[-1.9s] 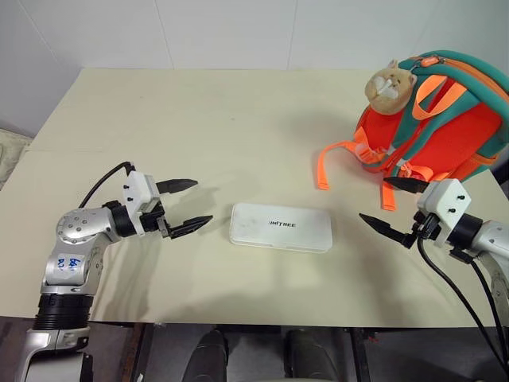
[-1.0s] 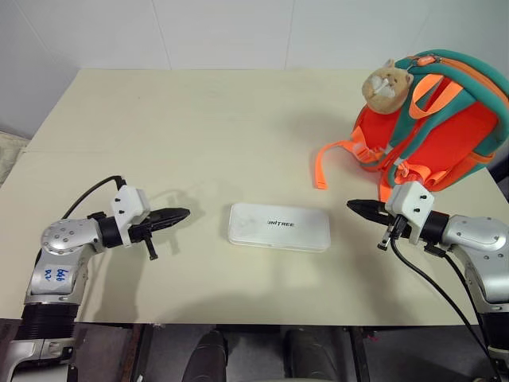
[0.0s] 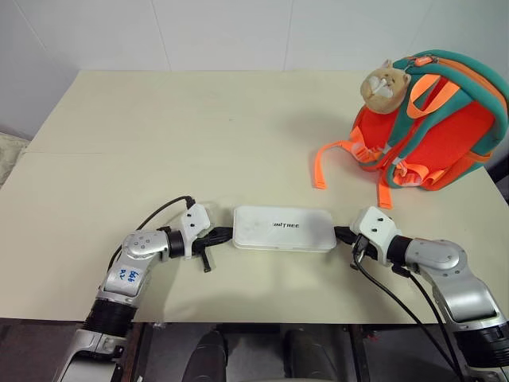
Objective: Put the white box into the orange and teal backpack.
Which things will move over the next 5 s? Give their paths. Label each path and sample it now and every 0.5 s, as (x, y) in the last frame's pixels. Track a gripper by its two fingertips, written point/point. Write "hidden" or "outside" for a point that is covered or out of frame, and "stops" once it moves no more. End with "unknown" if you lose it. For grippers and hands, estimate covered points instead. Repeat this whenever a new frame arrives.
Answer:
white box: (284, 228) (286, 230) (288, 231) (289, 231) (290, 231) (293, 230) (293, 232) stops
left gripper: (236, 231)/(236, 233) (213, 230)/(213, 233) (230, 227)/(230, 230) (243, 226)/(243, 228) (240, 228)/(240, 230) (237, 227)/(239, 232) (216, 215)/(225, 234) (221, 220)/(234, 235) (231, 223)/(244, 233) (239, 223)/(254, 232) (237, 231)/(251, 239)
right gripper: (332, 228)/(332, 231) (333, 224)/(333, 227) (335, 225)/(335, 227) (336, 225)/(336, 228) (338, 225)/(338, 228) (344, 222)/(342, 227) (364, 212)/(353, 234) (358, 217)/(342, 237) (347, 219)/(329, 235) (343, 221)/(323, 237) (349, 226)/(330, 242)

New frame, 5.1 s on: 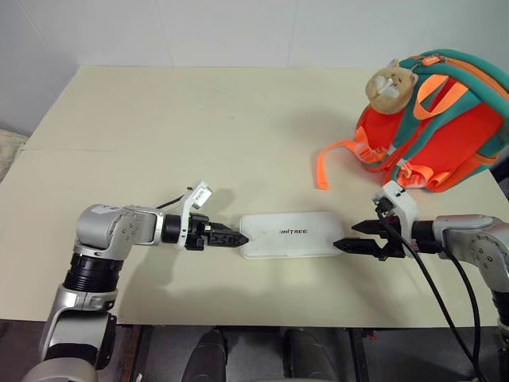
white box: (292, 235) (295, 235) (292, 234) (285, 237) (282, 232) (269, 223) (252, 214) (246, 209) (248, 206) (228, 191) (203, 173)
orange and teal backpack: (433, 121) (433, 121) (433, 121) (433, 121) (433, 121) (433, 121) (433, 121) (432, 120) (430, 116) (392, 138) (352, 167)
plush hamster zipper charm: (386, 90) (386, 90) (386, 90) (386, 90) (386, 90) (386, 90) (386, 90) (383, 88) (377, 82) (341, 113) (303, 155)
left gripper: (236, 233)/(250, 240) (244, 234)/(259, 241) (254, 231)/(270, 236) (260, 233)/(276, 238) (258, 231)/(268, 233) (248, 225)/(256, 225) (232, 218)/(240, 218) (227, 215)/(234, 214) (230, 213)/(237, 212) (210, 201)/(216, 199) (186, 188)/(191, 184)
right gripper: (351, 228)/(332, 244) (345, 229)/(328, 245) (341, 227)/(320, 244) (333, 225)/(313, 242) (331, 224)/(311, 242) (352, 202)/(340, 215) (391, 172)/(389, 177) (391, 152)/(393, 156) (365, 135)/(367, 140) (348, 166)/(347, 172) (332, 209)/(328, 215)

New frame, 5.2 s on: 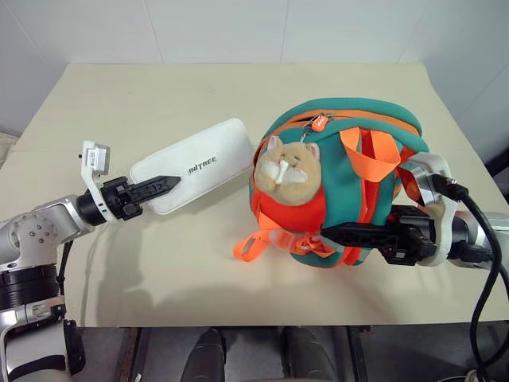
white box: (193, 166) (200, 140) (216, 130) (229, 136) (256, 155) hidden hidden hidden hidden hidden hidden
orange and teal backpack: (336, 178) (337, 177) (335, 173) (335, 170) (336, 173) (340, 171) (338, 170) (336, 170) (333, 169) (327, 170) (322, 170)
plush hamster zipper charm: (288, 172) (287, 170) (284, 165) (280, 160) (276, 162) (271, 155) (271, 157) (271, 155) (262, 147) (221, 134) (213, 188)
left gripper: (177, 182)/(181, 178) (176, 168)/(181, 162) (189, 157)/(193, 152) (204, 151)/(208, 151) (245, 162)/(248, 167) (295, 166)/(293, 183) (240, 132)/(241, 166) (246, 124)/(250, 168) (257, 120)/(264, 166) (217, 120)/(223, 140) (210, 177)/(213, 191)
right gripper: (326, 226)/(321, 232) (323, 223)/(317, 229) (318, 220)/(312, 226) (314, 218)/(308, 224) (307, 218)/(302, 224) (299, 214)/(293, 219) (298, 213)/(293, 218) (297, 212)/(291, 217) stops

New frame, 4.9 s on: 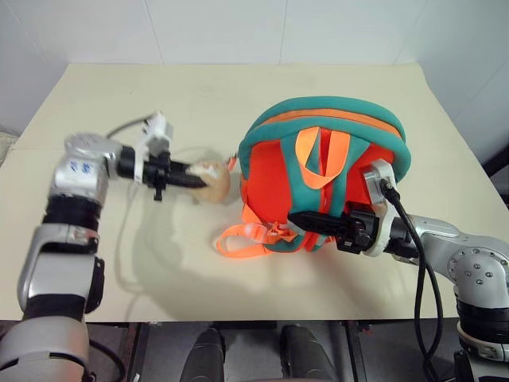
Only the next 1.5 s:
plush hamster zipper charm: (208, 182) (223, 201) stops
left gripper: (206, 171)/(208, 185) (212, 187)/(215, 211) (193, 184)/(198, 220) (181, 180)/(189, 216)
right gripper: (293, 213)/(287, 217) (320, 200)/(308, 217) (378, 192)/(358, 227) (414, 197)/(395, 231)

